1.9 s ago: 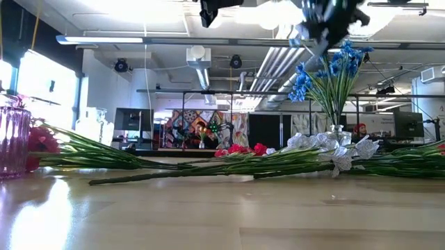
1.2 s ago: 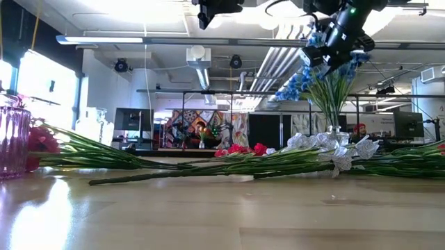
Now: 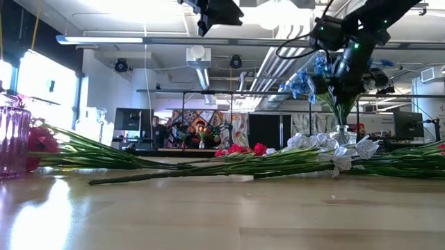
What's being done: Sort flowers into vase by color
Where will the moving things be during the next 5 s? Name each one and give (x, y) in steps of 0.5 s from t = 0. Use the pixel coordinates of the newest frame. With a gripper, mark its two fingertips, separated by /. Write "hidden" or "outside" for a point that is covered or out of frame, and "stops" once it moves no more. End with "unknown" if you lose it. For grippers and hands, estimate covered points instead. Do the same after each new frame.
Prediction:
white flower bunch: (259, 163) (259, 163) (259, 163) (259, 163) (259, 163) (259, 163) (259, 163) (263, 144) (257, 41) (245, 5) (251, 9)
robot's left gripper: (241, 22)/(242, 16) (238, 30)/(240, 25) (238, 28)/(240, 22) (238, 52)/(243, 39) (256, 90)/(264, 79) (222, 141)/(231, 133) (210, 177)/(216, 178) (205, 141)/(205, 141) (221, 38)/(221, 38) (235, 10)/(235, 10) (248, 1)/(248, 1)
robot's right gripper: (334, 110)/(338, 110) (324, 107)/(338, 108) (327, 89)/(349, 97) (316, 59)/(332, 76) (314, 42)/(326, 65) (324, 56)/(335, 78) (333, 42)/(345, 70) (345, 24)/(358, 62) outside outside/(277, 7) outside/(267, 15)

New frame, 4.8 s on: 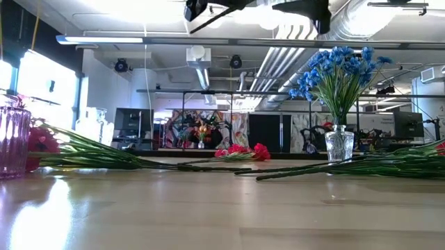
white flower bunch: (247, 1) (258, 20) (264, 32) (265, 32) (256, 41) (218, 49) (158, 44) (113, 48) (100, 65) (102, 75) (103, 77)
robot's left gripper: (243, 6)/(243, 6) (250, 13)/(250, 12) (257, 25)/(263, 8) (267, 29)/(269, 22) (260, 39)/(260, 39) (223, 56)/(223, 56) (153, 47)/(153, 47) (114, 49)/(114, 49) (100, 64)/(101, 64) (100, 77)/(112, 74) (92, 51)/(105, 45)
robot's right gripper: outside/(270, 14) (264, 8)/(264, 10) (266, 30)/(266, 30) (265, 28)/(265, 28) (267, 23)/(269, 38) (282, 29)/(286, 47) (283, 36)/(289, 52) (280, 46)/(289, 60) (260, 59)/(267, 74) (240, 80)/(245, 95) (215, 83)/(219, 97)

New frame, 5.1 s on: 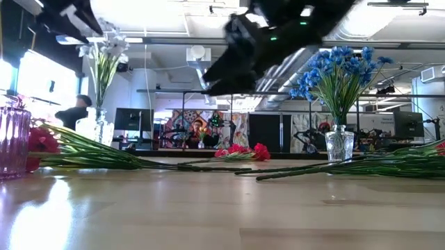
white flower bunch: (94, 147) (94, 147) (94, 147) (93, 116) (91, 64) (88, 13) hidden hidden hidden hidden hidden
pink flower bunch: (115, 157) (115, 157) (115, 157) (117, 155) (121, 153) (122, 149) (121, 156) stops
robot's left gripper: (91, 44)/(104, 37) (90, 27)/(99, 18) (89, 28)/(96, 19) (89, 24)/(95, 14) (83, 2)/outside (84, 2)/outside outside outside outside outside outside
robot's right gripper: (204, 87)/(208, 100) (148, 125)/(156, 129) (123, 168)/(131, 168) (139, 166)/(139, 166) (147, 93)/(147, 93) (152, 26)/(152, 27) outside outside outside outside outside

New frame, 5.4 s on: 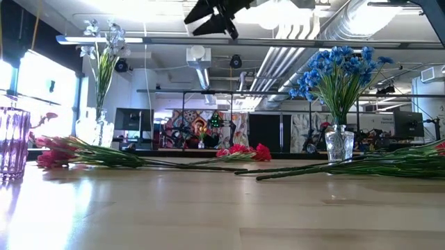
white flower bunch: hidden (92, 3) (90, 24) (91, 42) (94, 58) (94, 62) (92, 65) (89, 66) stops
robot's left gripper: outside outside (95, 41)/(95, 41) (100, 60)/(100, 60) (96, 74)/(104, 74) (82, 68)/(98, 65) (71, 37)/(88, 30) outside outside outside outside
robot's right gripper: (187, 29)/(194, 39) (188, 31)/(196, 41) (189, 32)/(197, 42) (189, 33)/(197, 43) (189, 33)/(198, 44) (193, 40)/(203, 51) (201, 49)/(211, 60) (237, 66)/(243, 77) (263, 77)/(265, 87) (312, 145)/(312, 150) (339, 180)/(337, 180)

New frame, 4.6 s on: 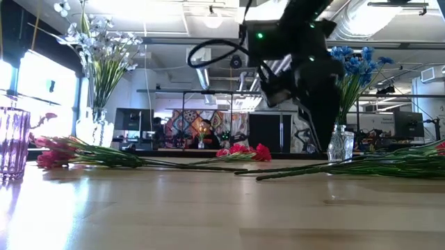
white flower bunch: (382, 162) (380, 162) (353, 138) (290, 72) (250, 36) (235, 15) (227, 3) (226, 2) hidden hidden hidden
pink flower bunch: (400, 165) (395, 166) (347, 160) (327, 164) stops
robot's right gripper: (322, 155)/(321, 158) (337, 182)/(337, 181) (292, 145)/(292, 145) (251, 61)/(251, 61) (225, 24)/(225, 24) outside outside outside outside outside outside

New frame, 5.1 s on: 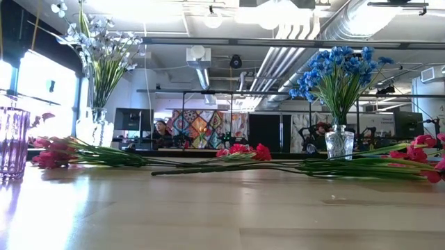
white flower bunch: (88, 67) (88, 67) (88, 67) (88, 67) (88, 67) (88, 67) (88, 67) (83, 71) (81, 69) stops
white flower bunch: hidden (175, 3) (175, 6) (132, 4) (90, 2) (106, 5) (122, 7) (127, 33) (128, 28) (151, 26) (108, 10)
robot's left gripper: outside outside outside outside outside outside (131, 24)/(131, 24) (130, 51)/(130, 51) (134, 40)/(134, 40) (157, 35)/(157, 35) (112, 16)/(112, 16)
robot's right gripper: outside outside outside outside outside outside outside outside outside/(233, 4) outside/(236, 7) (249, 12)/(249, 21)

